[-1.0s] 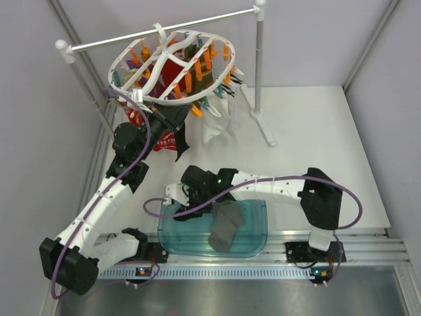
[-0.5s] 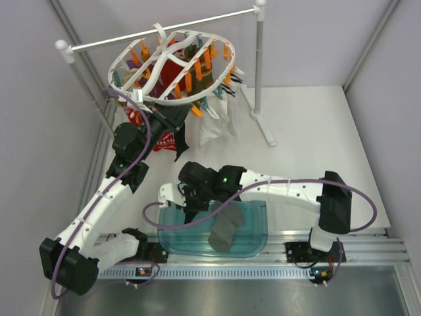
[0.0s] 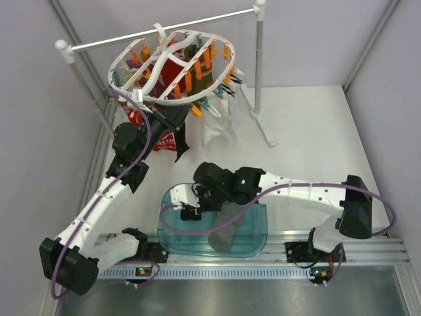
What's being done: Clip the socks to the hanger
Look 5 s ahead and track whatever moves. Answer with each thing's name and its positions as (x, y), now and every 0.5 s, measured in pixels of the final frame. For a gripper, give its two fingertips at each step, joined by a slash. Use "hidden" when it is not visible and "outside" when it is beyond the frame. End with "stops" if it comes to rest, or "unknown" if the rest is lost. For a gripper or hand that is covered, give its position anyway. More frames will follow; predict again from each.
black sock: (194, 210) (206, 214) (214, 217) (215, 217) (215, 217) (219, 210) (214, 173) (209, 151) (209, 144) (210, 141) (211, 140)
robot's right gripper: (200, 207)/(200, 206) (234, 215)/(231, 204) (202, 214)/(203, 203) (192, 220)/(196, 209) (190, 214)/(192, 212) (195, 203)/(196, 202) (210, 151)/(210, 151) (209, 134)/(210, 133) (207, 123)/(208, 123) (203, 120)/(204, 119) (204, 119)/(204, 119)

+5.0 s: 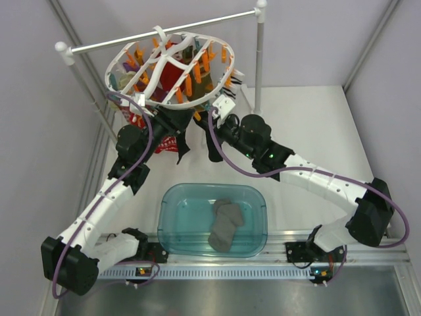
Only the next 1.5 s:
robot's left gripper: (185, 111)/(193, 109) (177, 120)/(191, 119) (175, 148)/(194, 153) (157, 157)/(178, 168)
robot's right gripper: (204, 119)/(204, 119) (201, 121)/(207, 115) (217, 137)/(237, 116) (258, 161)/(279, 144)

